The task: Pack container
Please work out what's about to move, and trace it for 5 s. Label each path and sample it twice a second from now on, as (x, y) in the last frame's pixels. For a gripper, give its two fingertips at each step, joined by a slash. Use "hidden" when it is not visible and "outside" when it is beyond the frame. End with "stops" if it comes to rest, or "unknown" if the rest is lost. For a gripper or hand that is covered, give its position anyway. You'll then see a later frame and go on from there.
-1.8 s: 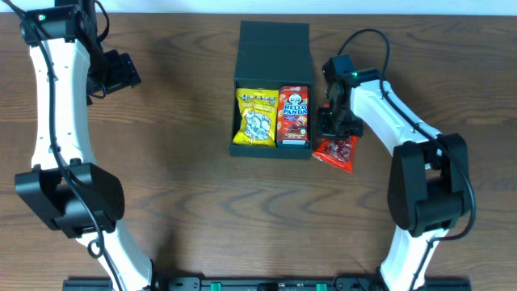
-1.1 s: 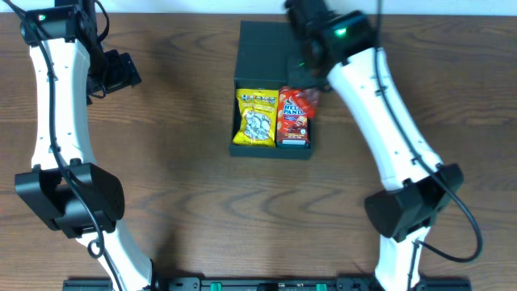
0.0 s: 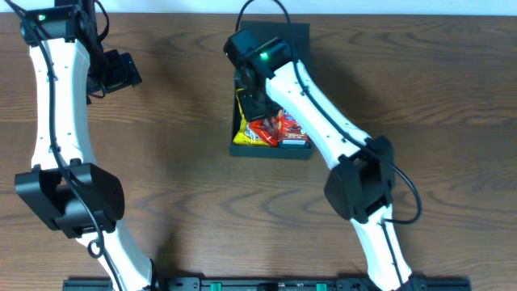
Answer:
robot's right gripper: (263, 115)/(263, 115) (240, 110)/(270, 99) (258, 103)/(258, 103) (256, 121)/(256, 121) (249, 120)/(249, 120) (240, 107)/(240, 107) (240, 91)/(240, 91) (243, 103)/(243, 103) (247, 83)/(247, 83) (257, 135)/(257, 135) (254, 143)/(254, 143)

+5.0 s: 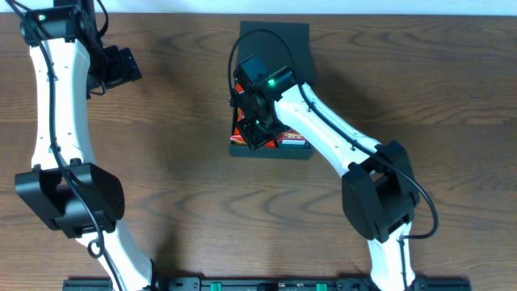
dark green box lid: (274, 51) (274, 51) (274, 51) (274, 51) (274, 51) (274, 51) (274, 50) (275, 42) (276, 36) (278, 34) (277, 65)
robot's left gripper: (90, 95)/(131, 80) (90, 95)/(132, 80) (161, 37)/(164, 35) (219, 28)/(220, 27) (217, 49)/(218, 49) (228, 62)/(228, 62) (235, 65)/(235, 64) (236, 57)/(236, 57) (238, 43)/(238, 43) (246, 44)/(246, 43) (255, 47)/(256, 47)
robot's right gripper: (253, 143)/(253, 143) (249, 130)/(249, 130) (336, 53)/(336, 53) (347, 43)/(347, 43) (327, 62)/(327, 62) (318, 71)/(318, 71) (309, 67)/(309, 67) (309, 62)/(309, 62) (308, 59)/(308, 59) stops

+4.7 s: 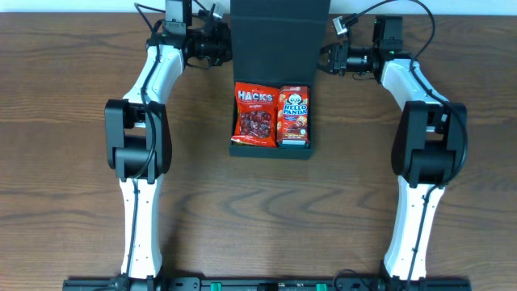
dark green box lid: (279, 36) (275, 85) (272, 124) (272, 124) (272, 124) (272, 124) (272, 124) (272, 124) (272, 123) (272, 120) (272, 119)
robot's left gripper: (251, 45)/(251, 45) (256, 48)/(256, 48) (253, 52)/(253, 51) (229, 36)/(229, 36) (265, 69)/(266, 69) (271, 98)/(272, 98) (267, 105)/(267, 106) (261, 107)/(261, 107) stops
robot's right gripper: (305, 58)/(305, 58) (305, 59)/(305, 59) (305, 58)/(305, 58) (336, 53)/(336, 53) (351, 83)/(351, 83) (349, 89)/(349, 89) (299, 144)/(299, 144) (283, 175)/(283, 175) (279, 165)/(279, 165) (280, 164)/(280, 164) (283, 163)/(283, 163)

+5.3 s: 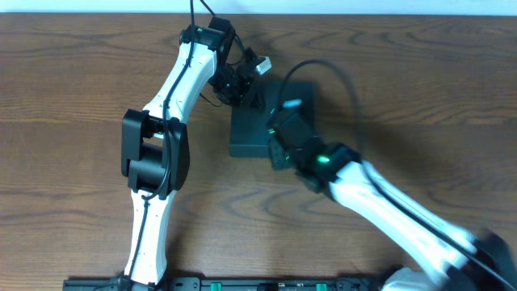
robot's left gripper: (262, 110)/(263, 110) (260, 111)/(260, 111) (197, 53)/(198, 53) (136, 76)/(184, 76) (116, 85)/(171, 82) (83, 87)/(145, 87) (47, 150)/(107, 140) (100, 195)/(144, 185) (118, 201)/(157, 192) stops
robot's right gripper: (285, 142)/(285, 142) (387, 98)/(387, 98) (396, 93)/(432, 103) (398, 91)/(446, 102) stops

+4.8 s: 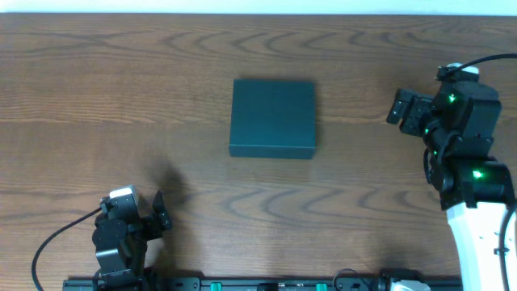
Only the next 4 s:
robot's right gripper: (397, 91)/(445, 102) (397, 96)/(445, 107) (426, 166)/(486, 176) (408, 199)/(461, 208) (377, 193)/(416, 206) (370, 198)/(405, 214) (370, 198)/(405, 214) (373, 200)/(412, 212) (373, 200)/(412, 212)

